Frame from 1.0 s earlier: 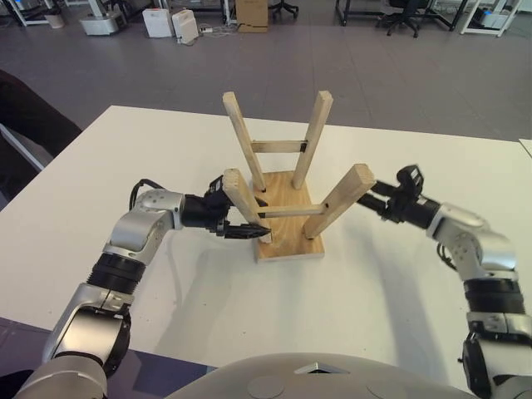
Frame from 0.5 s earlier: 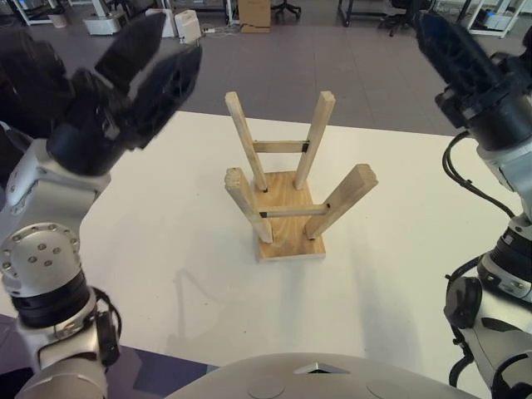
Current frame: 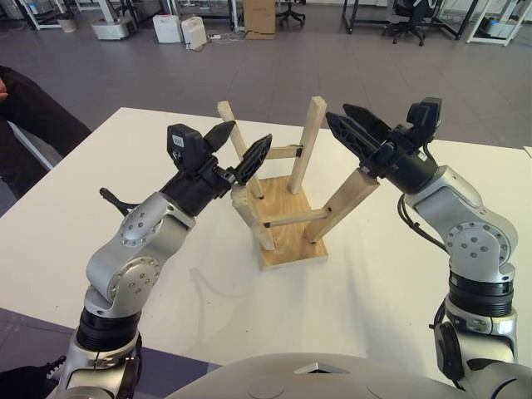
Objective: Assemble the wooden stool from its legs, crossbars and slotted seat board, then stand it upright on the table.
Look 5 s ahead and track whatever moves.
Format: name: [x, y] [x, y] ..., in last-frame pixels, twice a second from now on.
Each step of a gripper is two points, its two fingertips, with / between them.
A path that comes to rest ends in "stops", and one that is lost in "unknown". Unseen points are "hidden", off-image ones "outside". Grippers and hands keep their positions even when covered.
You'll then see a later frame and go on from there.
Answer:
wooden stool: [292, 193] [289, 193] [288, 193] [302, 189] [312, 185] [304, 189] [298, 207] [298, 207] [298, 207] [295, 206] [290, 204]
left gripper: [235, 121]/[271, 134] [175, 128]/[221, 131] [120, 136]/[174, 132] [131, 154]/[174, 158] [194, 168]/[217, 188] [215, 183]/[231, 206] [211, 213]/[222, 234] [221, 232]/[227, 245] [230, 251]/[233, 257] [227, 245]/[228, 249] [209, 233]/[213, 239]
right gripper: [343, 105]/[326, 112] [372, 106]/[356, 112] [390, 117]/[374, 124] [408, 153]/[383, 165] [425, 179]/[398, 186] [372, 200]/[354, 214] [353, 192]/[345, 208] [353, 216]/[348, 227] [353, 240]/[351, 246] [359, 240]/[358, 245] [373, 228]/[370, 235]

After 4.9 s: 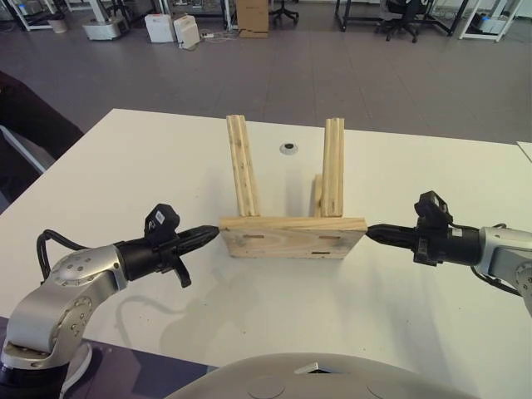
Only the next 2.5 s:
wooden stool: [291, 204] [287, 205] [288, 200] [289, 181] [288, 153] [288, 124]
left gripper: [218, 227]/[219, 231] [206, 239]/[211, 255] [228, 229]/[232, 249] [223, 194]/[228, 208] [203, 114]/[212, 122] [184, 34]/[195, 37]
right gripper: [367, 227]/[365, 233] [367, 232]/[360, 249] [344, 233]/[334, 254] [354, 198]/[346, 215] [372, 125]/[364, 147] [389, 52]/[383, 78]

